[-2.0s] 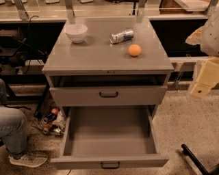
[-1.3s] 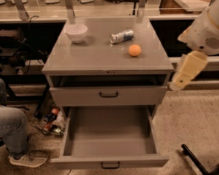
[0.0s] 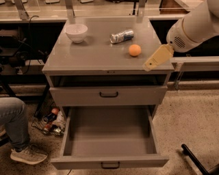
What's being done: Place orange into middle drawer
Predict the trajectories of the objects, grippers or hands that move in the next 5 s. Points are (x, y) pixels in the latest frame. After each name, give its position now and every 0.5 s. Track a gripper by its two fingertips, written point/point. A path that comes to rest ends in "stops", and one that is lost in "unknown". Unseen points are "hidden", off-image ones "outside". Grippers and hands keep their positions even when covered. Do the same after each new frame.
orange: (135, 50) (135, 50) (135, 50) (135, 50) (135, 50) (135, 51) (134, 51) (139, 47) (141, 48) (142, 50) (143, 56)
robot gripper with yellow fingers: (146, 68)/(168, 40) (136, 54)/(159, 34) (128, 48)/(150, 32) (119, 49)/(139, 34) (117, 51)/(135, 36) (120, 52)/(135, 39) (126, 53)/(135, 44) (130, 49)/(139, 41) (133, 49)/(141, 41) (134, 51)/(142, 43) (134, 58)/(143, 50)

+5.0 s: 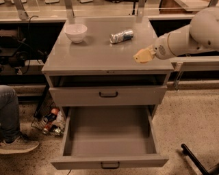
orange: (143, 56) (141, 75) (138, 91) (137, 98) (131, 116) (126, 122) (124, 124) (122, 128) (118, 136) (112, 134) (107, 133)
robot gripper with yellow fingers: (134, 58)/(143, 50) (132, 78)/(140, 70) (130, 95)/(137, 86) (128, 101)/(135, 93) (123, 120)/(130, 112) (118, 125)/(124, 119) (116, 127)/(122, 121) (114, 131)/(120, 125) (111, 138)/(116, 132) (105, 136)/(111, 130) (100, 134)/(105, 129)

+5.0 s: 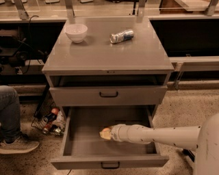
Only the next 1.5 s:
robot gripper with yellow fingers: (100, 134)/(105, 129) (99, 135)/(104, 130) (96, 137)/(108, 128) (99, 139)/(114, 127)

